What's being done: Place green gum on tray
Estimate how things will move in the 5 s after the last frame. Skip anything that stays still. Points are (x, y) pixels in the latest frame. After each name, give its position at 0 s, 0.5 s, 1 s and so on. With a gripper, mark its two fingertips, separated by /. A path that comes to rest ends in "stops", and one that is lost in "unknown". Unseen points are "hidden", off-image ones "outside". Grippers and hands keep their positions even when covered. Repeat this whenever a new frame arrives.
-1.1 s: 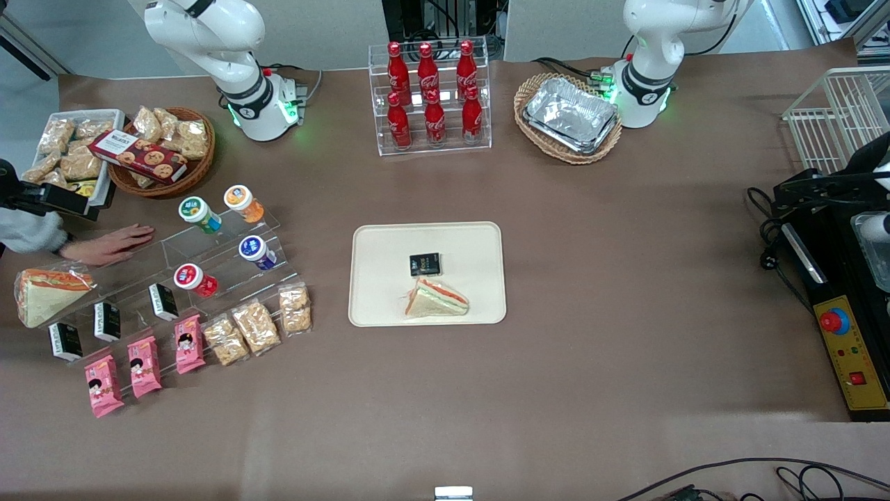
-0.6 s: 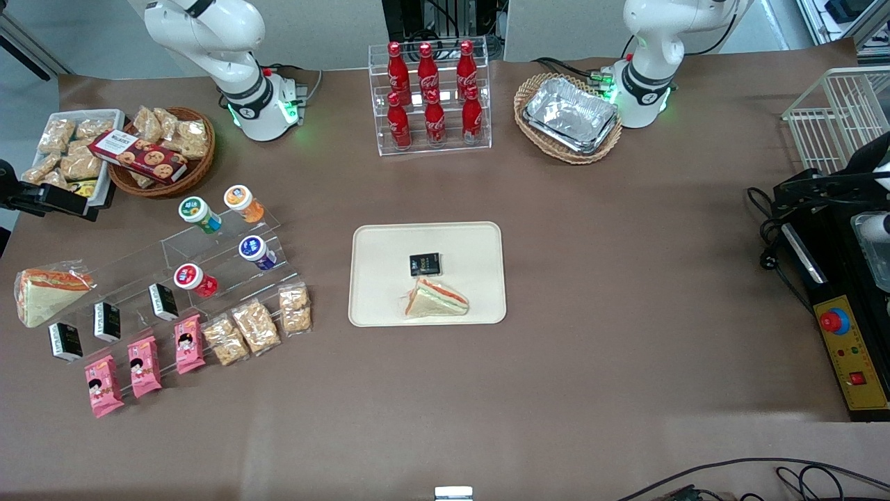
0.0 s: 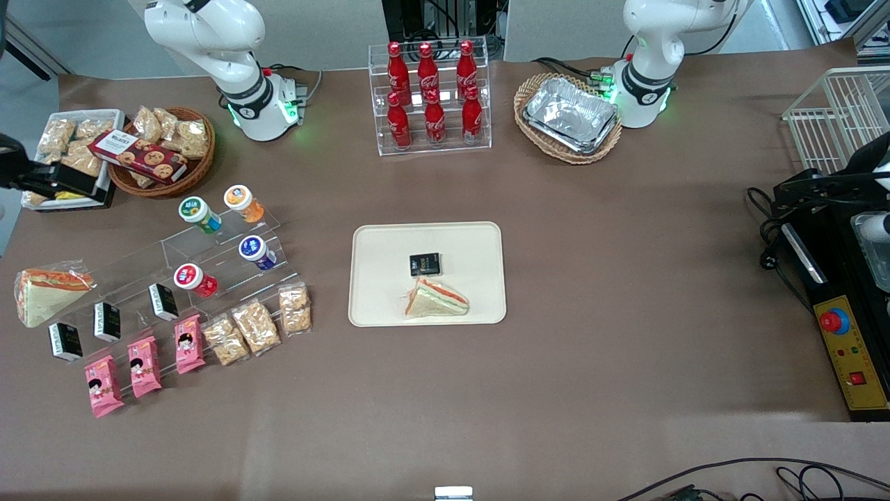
green gum bottle: (200, 214) (200, 214) (200, 214) (200, 214) (200, 216) (199, 218) (178, 218) (157, 211) (198, 214) (285, 232) (357, 248)
gripper: (60, 194)/(105, 197) (105, 196)/(146, 198) (144, 207)/(182, 207) (168, 212)/(204, 213) (182, 214)/(212, 215) (189, 215)/(212, 216) (164, 215)/(188, 215) (122, 206)/(149, 206) (187, 195)/(215, 197) (281, 220)/(306, 225) (349, 245)/(372, 251)

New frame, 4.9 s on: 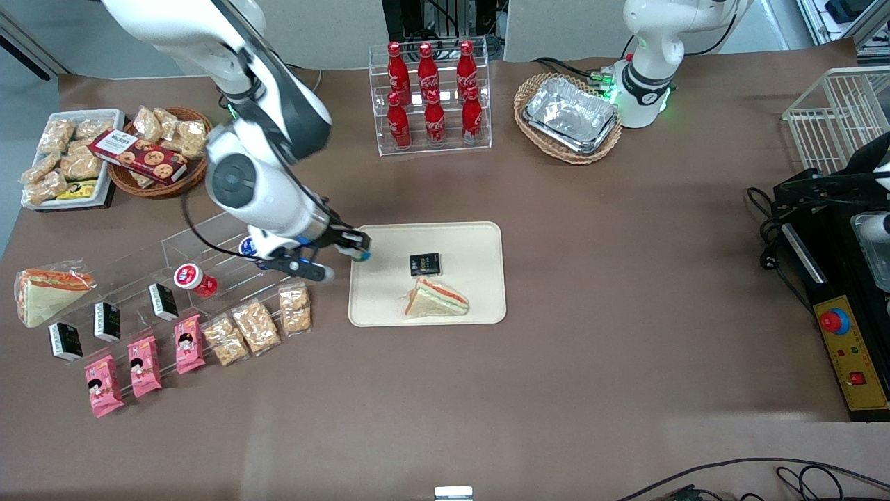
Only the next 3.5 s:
gripper: (340, 241)/(364, 246) (361, 253)/(381, 258) (358, 253)/(378, 257) (346, 254)/(378, 262) (303, 268)/(338, 276) (243, 262)/(281, 268) (158, 243)/(198, 245) (94, 222)/(136, 224)

